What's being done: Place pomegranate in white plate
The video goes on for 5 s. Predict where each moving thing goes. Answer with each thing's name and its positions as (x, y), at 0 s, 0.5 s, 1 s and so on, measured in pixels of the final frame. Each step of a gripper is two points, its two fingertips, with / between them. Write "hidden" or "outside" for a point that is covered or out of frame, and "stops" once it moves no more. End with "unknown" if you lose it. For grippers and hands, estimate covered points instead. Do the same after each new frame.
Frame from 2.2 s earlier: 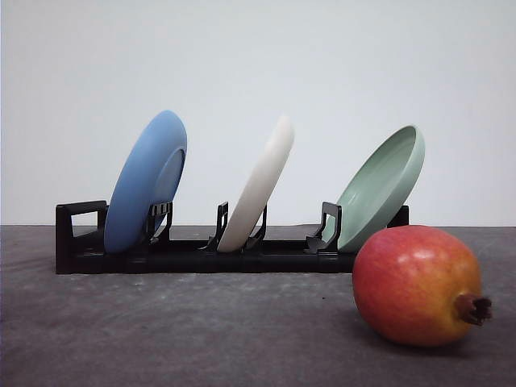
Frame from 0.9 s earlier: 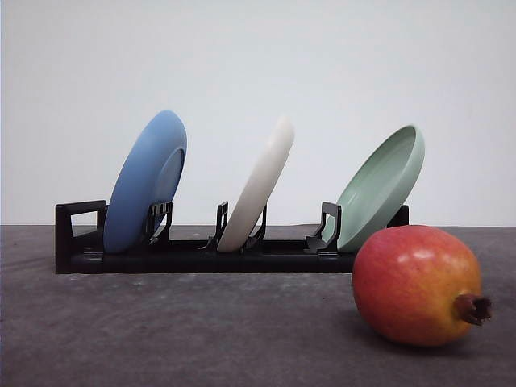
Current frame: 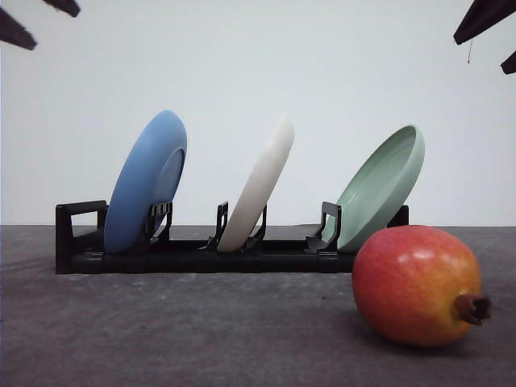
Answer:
white plate: (256, 185) (256, 185) (256, 185) (256, 185) (256, 185) (253, 179) (251, 138) (250, 69) (210, 103) (160, 161) (156, 231)
robot's left gripper: (49, 40)/(76, 18) (149, 55)/(174, 43) (249, 106)/(278, 104) (269, 156)/(299, 160) (282, 174)/(291, 175) (286, 173)/(287, 173) (281, 105)/(281, 105) (277, 13)/(278, 12) (262, 49)/(262, 49) (159, 145)/(159, 145) (166, 252)/(166, 253)

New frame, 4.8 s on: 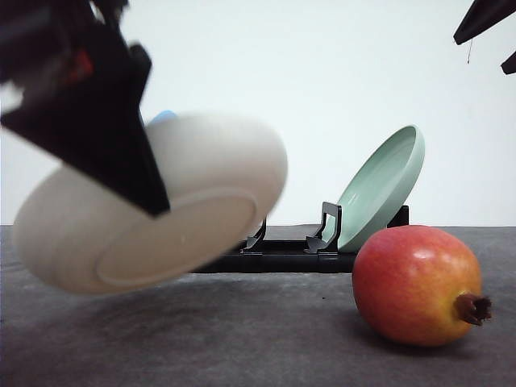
white plate: (150, 203) (165, 273) (162, 304) (161, 310) stops
red pomegranate: (418, 285) (418, 285) (418, 285) (418, 285) (418, 285) (418, 285) (418, 285) (418, 285) (433, 280) (347, 266) (235, 250)
robot's left gripper: (162, 203)/(162, 204) (159, 310)/(157, 318) (149, 270)/(148, 298) (102, 133)/(124, 127) (11, 89)/(40, 83) outside/(27, 62) stops
robot's right gripper: (459, 34)/(494, 59) (459, 34)/(494, 59) (459, 34)/(494, 59) (459, 34)/(494, 59) (458, 40)/(493, 67) (436, 126)/(480, 163) (398, 226)/(485, 259) (351, 265)/(434, 289) (370, 309)/(438, 322) (278, 212)/(335, 230) (158, 259)/(217, 264)

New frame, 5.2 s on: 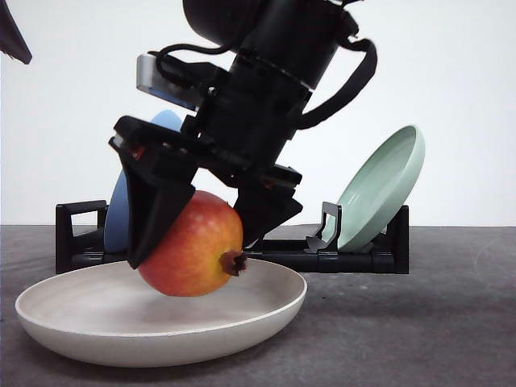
red pomegranate: (190, 244) (189, 255) (192, 260) (193, 264) stops
robot's left gripper: outside/(26, 62) outside/(26, 62) outside/(26, 62) outside/(26, 62) outside/(26, 62) outside/(26, 62) outside/(26, 63) (7, 72)/(8, 71) (6, 66)/(7, 65) outside outside
robot's right gripper: (133, 264)/(194, 268) (126, 286)/(188, 287) (131, 286)/(192, 286) (123, 287)/(200, 287) (151, 187)/(220, 203) (319, 121)/(367, 153) (437, 103)/(491, 126) (463, 106)/(465, 107) stops

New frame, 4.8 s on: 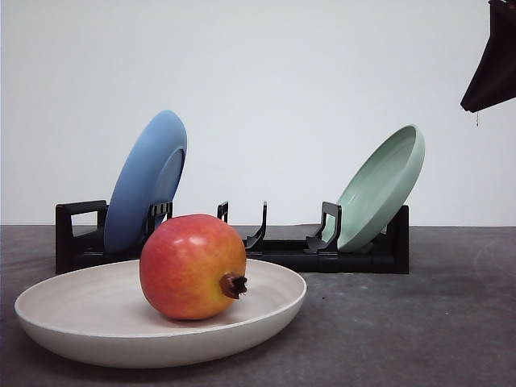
robot's right gripper: (462, 104)/(465, 105) (462, 104)/(464, 105) (462, 104)/(464, 105) (494, 90)/(496, 90) outside outside outside stops

